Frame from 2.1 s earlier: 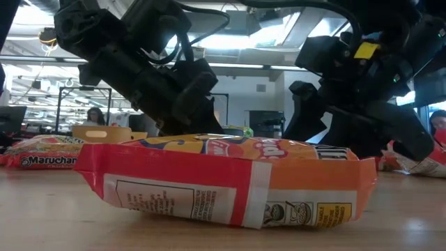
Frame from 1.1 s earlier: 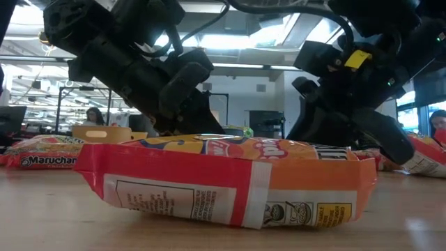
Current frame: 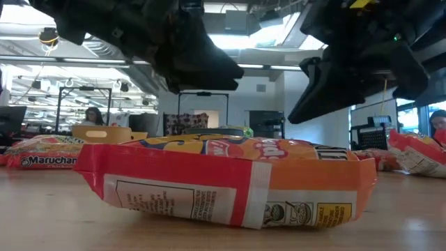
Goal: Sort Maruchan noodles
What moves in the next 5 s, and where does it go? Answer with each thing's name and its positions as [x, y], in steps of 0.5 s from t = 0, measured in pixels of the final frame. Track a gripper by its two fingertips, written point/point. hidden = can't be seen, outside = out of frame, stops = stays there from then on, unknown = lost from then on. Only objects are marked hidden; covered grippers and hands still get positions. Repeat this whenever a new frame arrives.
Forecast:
orange and red noodle packet: [226, 181] [226, 181] [226, 181] [226, 181] [226, 181] [233, 181] [246, 183] stops
pink and green lime chili shrimp noodle packet: hidden hidden hidden hidden hidden [283, 149] [290, 131] [280, 96] [270, 40] [266, 36] [263, 32]
robot's left gripper: [238, 86]/[243, 75] [232, 97]/[238, 89] [216, 134]/[216, 141] [212, 151]/[209, 167] [224, 160]/[225, 175] [239, 148]/[244, 160] [242, 136]/[250, 147] [235, 86]/[243, 100] [252, 25]/[253, 51] [247, 26]/[247, 52] [246, 24]/[249, 41]
robot's right gripper: [294, 122]/[294, 122] [312, 134]/[304, 132] [329, 145]/[321, 148] [317, 145]/[325, 168] [292, 149]/[303, 174] [275, 124]/[284, 152] [278, 130]/[281, 143] [269, 76]/[269, 90] [255, 24]/[253, 41] [257, 24]/[255, 42] [256, 20]/[254, 45]

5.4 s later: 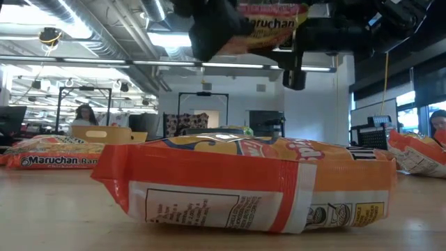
orange and red noodle packet: [246, 183] [239, 192] [236, 195] stops
pink and green lime chili shrimp noodle packet: [261, 29] hidden hidden hidden hidden hidden hidden hidden hidden hidden [265, 121]
robot's left gripper: [246, 13]/[252, 27] outside [252, 35]/[263, 39] [232, 118]/[241, 119] [203, 124]/[210, 125] [188, 115]/[196, 104] [215, 131]/[225, 119] [209, 159]/[218, 150] [212, 175]/[222, 168] [219, 171]/[229, 164] [225, 160]/[234, 154]
robot's right gripper: [248, 22]/[248, 49] [244, 31]/[245, 56] [264, 80]/[265, 101] [286, 109]/[287, 126] [301, 99]/[300, 117] [304, 104]/[304, 123] [310, 120]/[315, 148] [298, 133]/[307, 166] [277, 138]/[287, 174] [262, 122]/[269, 160] [263, 127]/[264, 144]

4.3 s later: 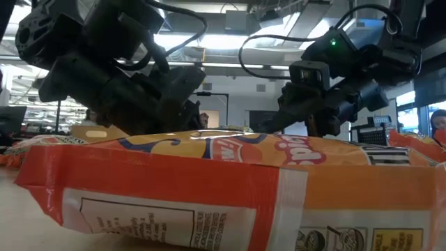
pink and green lime chili shrimp noodle packet: hidden hidden [263, 120] [259, 104] [251, 86] [246, 80] [239, 75] [223, 75] [211, 76] [212, 85] [216, 105]
robot's left gripper: [214, 173]/[224, 167] [224, 165]/[234, 159] [219, 120]/[226, 111] [222, 56]/[227, 39] [240, 86]/[247, 61] [241, 86]/[246, 60] [246, 85]/[250, 72] [222, 75]/[224, 69] [210, 79]/[212, 79] [211, 91]/[212, 91] [215, 109]/[216, 108]
robot's right gripper: [267, 132]/[276, 168] [261, 124]/[264, 152] [266, 120]/[265, 131] [279, 101]/[274, 112] [269, 84]/[263, 95] [261, 73]/[255, 84] [251, 71]/[246, 86] [274, 79]/[268, 93] [254, 98]/[259, 100] [236, 118]/[238, 121] [238, 134]/[238, 134]

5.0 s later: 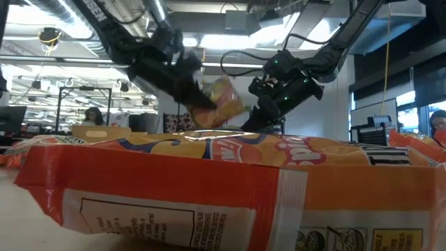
pink and green lime chili shrimp noodle packet: [216, 105] [216, 110] [214, 115] [209, 120] [206, 126] [206, 131] [207, 131] [207, 132] [208, 132] [210, 131] [212, 130]
robot's left gripper: [215, 109]/[216, 108] [215, 118]/[215, 116] [211, 123]/[212, 121] [203, 119]/[203, 118] [202, 144]/[201, 143] [208, 144]/[208, 146] [210, 141]/[210, 145] [213, 139]/[213, 143] [213, 133]/[214, 137] [215, 100]/[217, 103] [203, 69]/[207, 67]
robot's right gripper: [238, 134]/[238, 134] [237, 132]/[237, 132] [239, 129]/[239, 129] [239, 116]/[239, 116] [241, 120]/[241, 120] [239, 120]/[239, 120] [237, 120]/[237, 120] [225, 128]/[225, 128] [220, 136]/[220, 136] [221, 137]/[222, 137] [227, 118]/[227, 118]

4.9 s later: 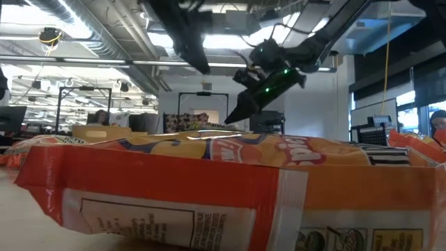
robot's left gripper: [205, 73]/[209, 72] [192, 61]/[197, 59] [215, 68]/[222, 59] [232, 80]/[238, 65] [230, 52]/[235, 22] [226, 53]/[232, 28] stops
robot's right gripper: [225, 123]/[225, 123] [248, 80]/[248, 80] [342, 53]/[342, 53] outside outside outside outside outside outside outside outside

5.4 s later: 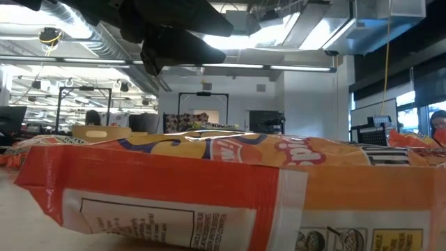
orange and red noodle packet: [236, 195] [236, 195] [236, 195] [236, 195] [236, 195] [236, 195] [232, 196] [217, 197] [214, 197] [210, 198] [209, 198]
green noodle packet: hidden hidden hidden [440, 176] [440, 176] [440, 176] [435, 176] [429, 178] hidden hidden hidden
robot's left gripper: [225, 56]/[232, 31] [227, 53]/[235, 28] [230, 53]/[238, 28] [276, 70]/[289, 41] [345, 129]/[378, 112] [337, 141]/[367, 129] [336, 142]/[366, 131] [311, 129]/[335, 120] [282, 136]/[301, 132] [275, 139]/[293, 136] [259, 156]/[278, 159]
robot's right gripper: outside outside [369, 145]/[362, 143] outside outside outside outside/[433, 137] [409, 173]/[377, 137] [341, 155]/[328, 134] [378, 108]/[367, 105] [351, 138]/[347, 145]

